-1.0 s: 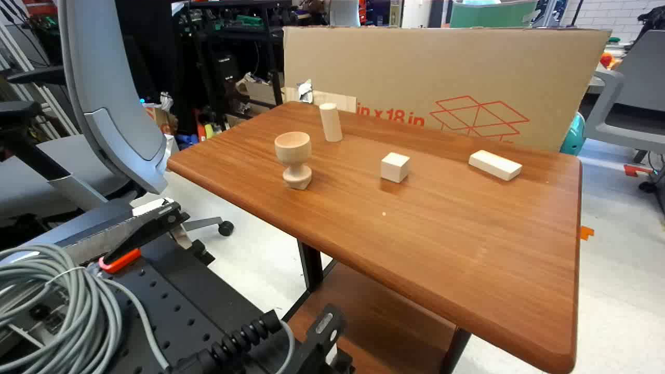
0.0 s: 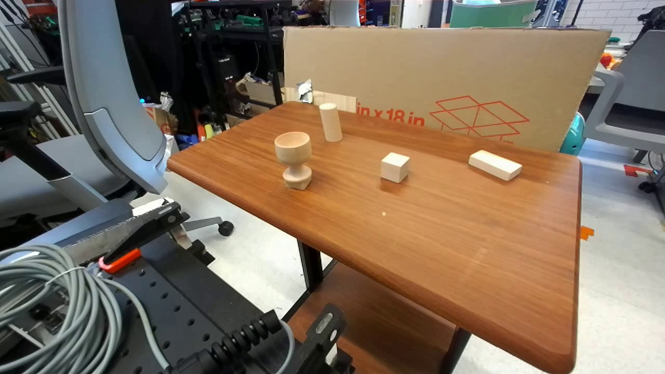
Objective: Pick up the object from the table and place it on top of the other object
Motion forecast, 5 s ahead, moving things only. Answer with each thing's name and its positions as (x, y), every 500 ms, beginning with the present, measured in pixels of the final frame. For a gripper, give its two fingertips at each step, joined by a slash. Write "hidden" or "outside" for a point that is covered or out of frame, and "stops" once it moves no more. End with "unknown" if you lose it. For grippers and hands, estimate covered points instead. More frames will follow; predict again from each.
small wooden cube: (395, 167) (395, 167) (395, 167) (395, 167) (395, 167) (395, 167) (395, 167) (394, 167) (392, 166) (408, 104) (374, 28)
black Robotiq gripper: outside outside outside outside outside (370, 115)/(439, 131) (369, 144)/(430, 161) (371, 156)/(422, 171) (379, 168)/(404, 176) (396, 111)/(420, 118) (364, 35)/(388, 40)

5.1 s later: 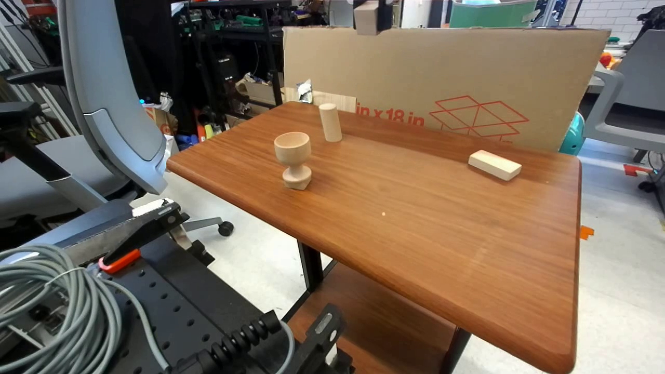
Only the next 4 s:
small wooden cube: (369, 18) (343, 32) (321, 46) (323, 67) (324, 83) (325, 92) (326, 94) stops
black Robotiq gripper: (359, 25)/(383, 29) (334, 38)/(355, 42) (312, 53)/(331, 57) (316, 73)/(333, 77) (316, 87)/(333, 91) (315, 91)/(333, 95) (303, 69)/(333, 72) (291, 47)/(332, 48) (282, 31)/(331, 31)

